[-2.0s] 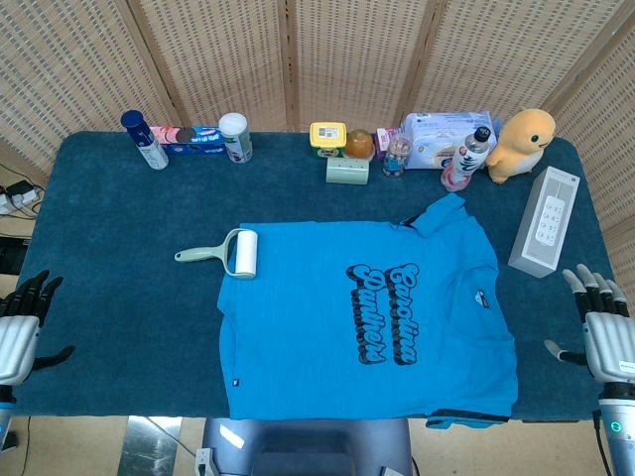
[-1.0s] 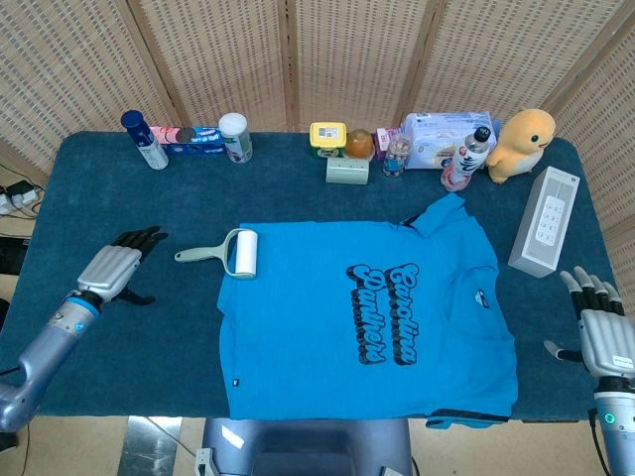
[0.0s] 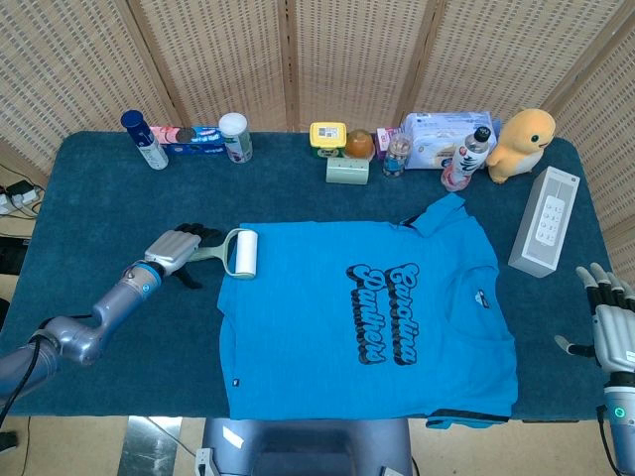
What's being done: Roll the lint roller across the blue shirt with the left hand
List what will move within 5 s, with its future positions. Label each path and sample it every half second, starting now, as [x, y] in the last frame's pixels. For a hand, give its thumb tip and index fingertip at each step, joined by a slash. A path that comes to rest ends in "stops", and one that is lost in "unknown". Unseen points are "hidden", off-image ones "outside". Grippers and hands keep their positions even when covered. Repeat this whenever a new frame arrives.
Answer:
pale green lint roller: [227, 254] [227, 254] [226, 259] [225, 257] [235, 251] [234, 254] [242, 255] [242, 258] [251, 259] [267, 259] [284, 260]
left robot hand: [201, 287]/[222, 234] [205, 291]/[218, 244] [212, 283]/[217, 249] [216, 271]/[220, 245] [223, 263]/[228, 239] [223, 264]/[228, 243] [232, 264]/[239, 243] [232, 266]/[240, 245] [241, 267]/[249, 246] [256, 268]/[265, 247] [273, 269]/[282, 248]

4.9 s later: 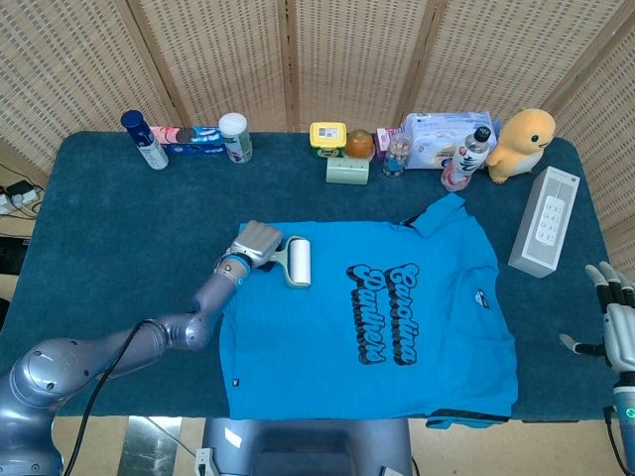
pale green lint roller: [281, 260] [295, 260] [305, 261] [316, 262] [326, 262] [333, 264] [326, 265] [299, 262] [269, 259] [255, 261] [243, 264]
left robot hand: [270, 269]/[279, 248] [284, 270]/[294, 249] [294, 270]/[304, 249] [305, 271]/[316, 250] [316, 272]/[326, 251] [322, 274]/[333, 252] [314, 276]/[326, 253] [286, 273]/[298, 249] [256, 270]/[267, 246] [242, 271]/[253, 242] [228, 274]/[247, 230]

